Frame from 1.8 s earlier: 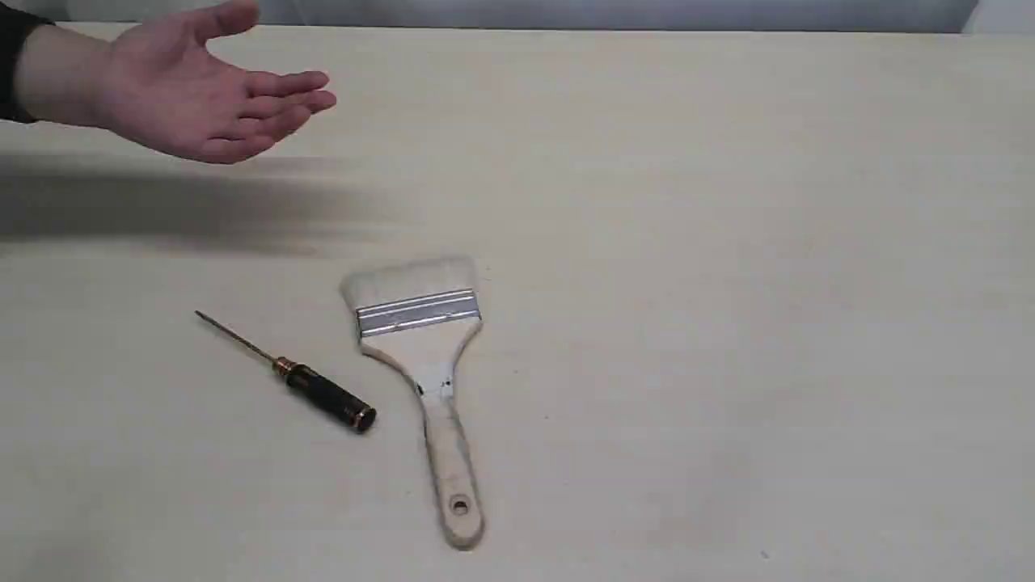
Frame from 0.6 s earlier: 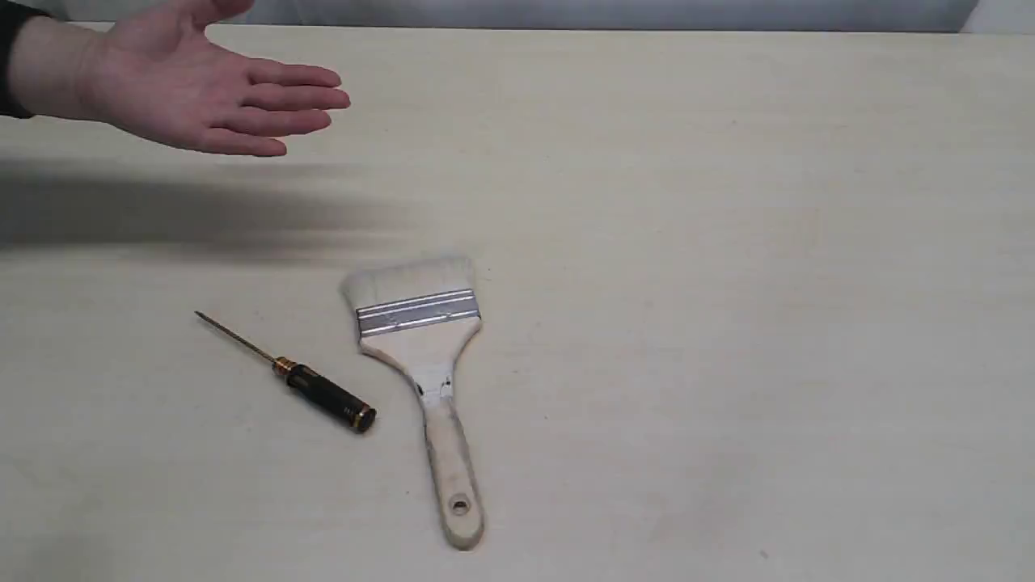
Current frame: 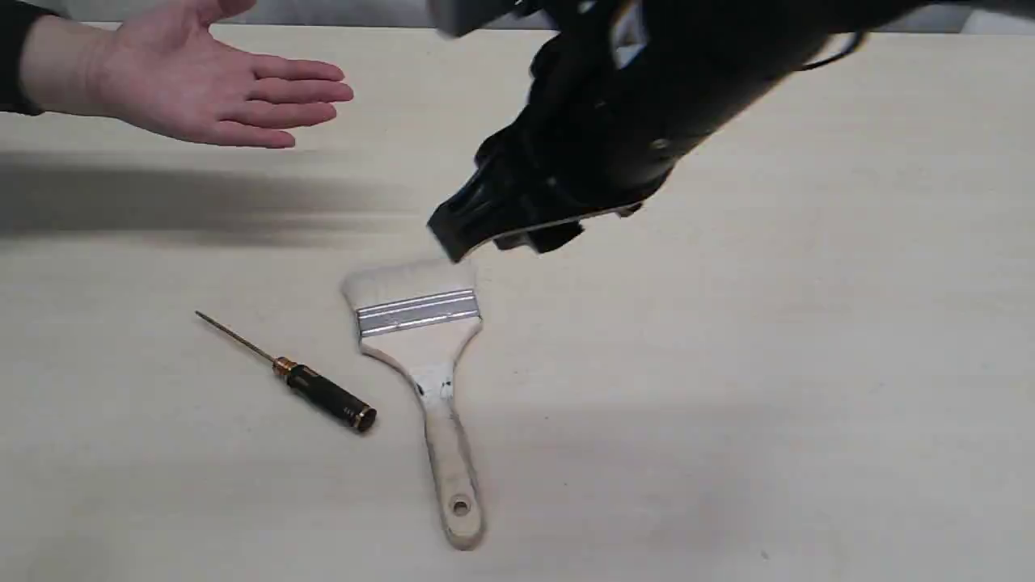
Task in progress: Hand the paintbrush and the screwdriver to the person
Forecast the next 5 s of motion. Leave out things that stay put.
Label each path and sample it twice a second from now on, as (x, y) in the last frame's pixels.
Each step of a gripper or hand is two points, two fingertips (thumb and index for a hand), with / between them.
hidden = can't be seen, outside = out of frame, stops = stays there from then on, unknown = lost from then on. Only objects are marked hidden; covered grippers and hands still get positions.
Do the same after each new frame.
wide wooden paintbrush: (427, 375) (427, 375) (427, 375) (425, 375) (425, 370) (421, 349) (397, 246) (298, 190) (210, 154) hidden hidden
person's hand: (251, 2)/(341, 74) (259, 3)/(343, 79) (258, 12)/(342, 92) (257, 17)/(341, 99) (258, 23)/(340, 104) (260, 26)/(341, 108) (260, 26)/(340, 107) (254, 43)/(334, 124) (247, 58)/(328, 139) outside outside
robot's right gripper: (482, 245)/(548, 202) (433, 376)/(493, 340) (394, 399)/(456, 370) (395, 407)/(456, 382) (415, 395)/(462, 380) (415, 388)/(460, 371) (379, 284)/(429, 267) (206, 119)/(265, 105) (205, 214)/(275, 180) (217, 185)/(296, 141) (285, 241)/(337, 203)

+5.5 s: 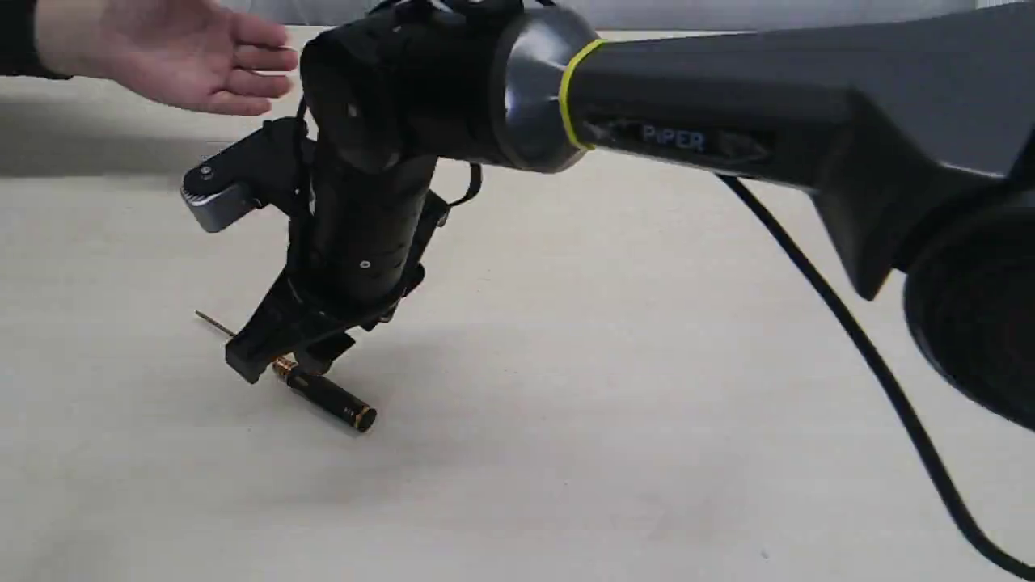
black and gold screwdriver: (299, 378) (299, 378) (293, 352) (203, 183) (142, 120) hidden hidden hidden hidden hidden hidden
person's hand: (207, 0)/(285, 36) (258, 11)/(339, 83) (273, 29)/(336, 113) (255, 63)/(324, 158) (237, 95)/(310, 197) outside outside outside outside outside outside
robot's right gripper: (307, 369)/(361, 324) (316, 427)/(364, 388) (323, 408)/(345, 391) (204, 209)/(234, 192) (155, 167)/(181, 150) (187, 158)/(198, 150) outside (603, 90)/(611, 86) (826, 73)/(834, 66) outside outside

